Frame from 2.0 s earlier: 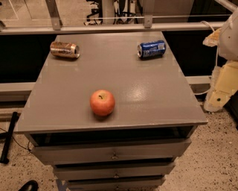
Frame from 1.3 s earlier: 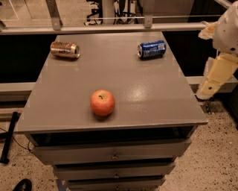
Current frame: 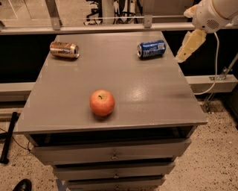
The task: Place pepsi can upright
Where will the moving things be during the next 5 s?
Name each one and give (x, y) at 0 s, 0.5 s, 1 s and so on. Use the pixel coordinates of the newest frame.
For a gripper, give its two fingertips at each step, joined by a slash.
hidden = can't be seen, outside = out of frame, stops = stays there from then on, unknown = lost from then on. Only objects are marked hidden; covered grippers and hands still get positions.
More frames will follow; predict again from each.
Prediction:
blue pepsi can: (152, 50) (152, 50) (152, 50) (152, 50) (152, 50) (152, 50) (152, 50) (152, 49) (153, 47) (155, 42) (158, 34)
robot gripper: (178, 60)/(185, 14) (172, 60)/(182, 17) (160, 59)/(176, 22) (156, 58)/(170, 25) (152, 58)/(164, 25) (150, 60)/(158, 26) (147, 62)/(152, 28) (145, 61)/(149, 34) (145, 56)/(148, 35) (146, 49)/(149, 32) (149, 39)/(153, 23)

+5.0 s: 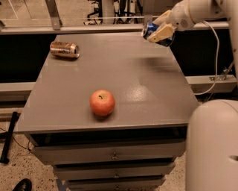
blue pepsi can: (158, 34) (161, 39) (159, 40) (158, 40) (160, 41) (162, 46) (165, 53) (173, 60) (175, 68) (175, 74) (175, 79)
robot gripper: (149, 39)/(153, 23) (154, 41)/(158, 27) (152, 41)/(158, 28) (151, 41)/(157, 28) (153, 41)/(160, 29) (155, 46)/(165, 34) (158, 53)/(168, 41) (167, 61)/(178, 49) (171, 68)/(181, 58) (172, 75)/(182, 65) (173, 79)/(183, 70)

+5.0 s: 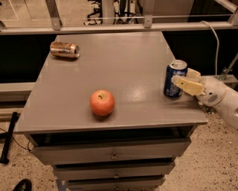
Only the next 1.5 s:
blue pepsi can: (175, 79) (179, 79) (182, 76) (181, 77)
robot gripper: (173, 79)/(183, 70) (178, 80)/(187, 70) (181, 78)/(191, 69) (188, 90)/(190, 62)

